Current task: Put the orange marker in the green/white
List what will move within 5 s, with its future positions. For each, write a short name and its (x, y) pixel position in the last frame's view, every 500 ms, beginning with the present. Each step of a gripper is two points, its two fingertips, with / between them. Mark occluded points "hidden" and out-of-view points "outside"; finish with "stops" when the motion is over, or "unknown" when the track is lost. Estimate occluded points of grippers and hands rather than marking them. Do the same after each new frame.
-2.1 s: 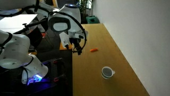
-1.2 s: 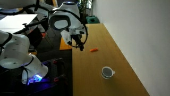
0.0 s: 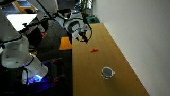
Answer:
orange marker: (94, 50) (94, 50) (94, 50) (94, 50) (94, 50) (94, 50) (94, 50) (94, 50) (94, 49) (95, 49) (100, 48)
gripper: (87, 43)/(84, 38) (87, 44)/(84, 40) (88, 45)/(85, 41) (91, 45)/(87, 42) (92, 47)/(89, 43) (93, 49)/(90, 45) (94, 51)/(92, 47) (95, 50)/(94, 48) (95, 49)/(94, 49) (95, 49)/(95, 48) (100, 44)/(99, 44)

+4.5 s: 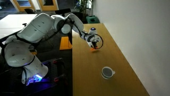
orange marker: (95, 49) (100, 48) (106, 48) (109, 49) (108, 52) (109, 57) (110, 60) (112, 63) (112, 64) (112, 66) (113, 66)
gripper: (95, 48)/(95, 48) (100, 44)/(100, 44) (106, 47)/(106, 46) (110, 47)/(110, 47) (108, 52)/(109, 51) (109, 56)/(110, 55) (112, 60)/(112, 60) (112, 63)/(113, 62) (113, 64)/(113, 63) (112, 65)/(113, 64) (112, 65)/(114, 65)

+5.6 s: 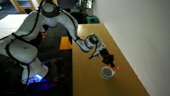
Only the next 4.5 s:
orange marker: (113, 68) (113, 68) (112, 70) (110, 71) (109, 73) stops
gripper: (113, 67)/(114, 66) (113, 68)/(114, 67) (112, 69)/(113, 68) (111, 69)/(112, 68) (109, 68)/(114, 64) (112, 64)/(117, 59) (113, 61)/(117, 55) (111, 57)/(113, 51) (107, 51)/(107, 45) (100, 47)/(99, 41)

